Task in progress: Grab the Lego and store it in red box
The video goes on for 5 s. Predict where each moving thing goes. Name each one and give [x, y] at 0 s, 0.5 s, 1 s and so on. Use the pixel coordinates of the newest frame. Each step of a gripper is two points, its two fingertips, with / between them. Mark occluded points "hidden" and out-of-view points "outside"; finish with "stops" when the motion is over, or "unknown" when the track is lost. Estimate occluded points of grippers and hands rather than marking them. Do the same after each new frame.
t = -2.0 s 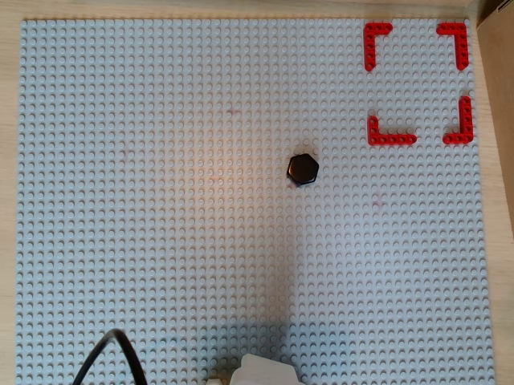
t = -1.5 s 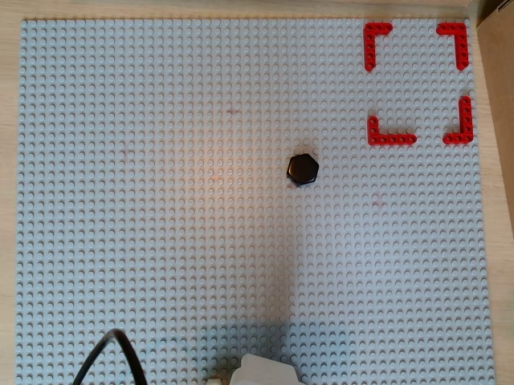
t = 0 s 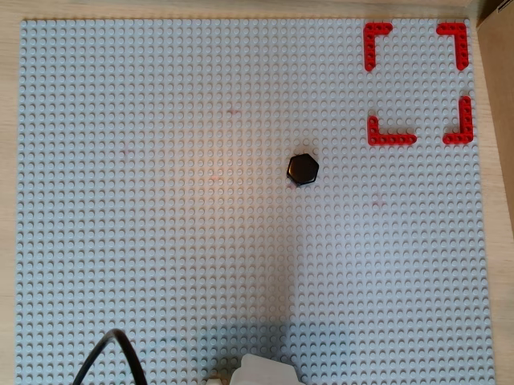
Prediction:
white robot gripper: outside outside outside outside [239, 274]/[257, 273] [245, 184]/[265, 181] [256, 179]/[290, 177] [266, 174]/[315, 172] [272, 174]/[325, 172] [269, 167]/[322, 164] [283, 169]/[331, 169]

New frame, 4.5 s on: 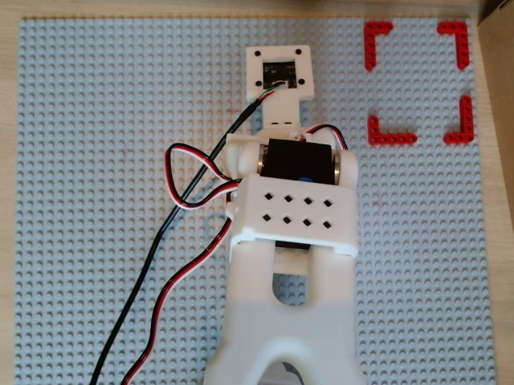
white robot gripper: [269, 167]/[322, 164] [283, 169]/[331, 169] [286, 169]/[322, 170] [309, 152]/[341, 155] [345, 126]/[377, 131] [381, 99]/[413, 106] [400, 93]/[433, 102] [408, 101]/[444, 112] [396, 126]/[434, 138] [296, 221]/[322, 228] [243, 351]/[262, 359]

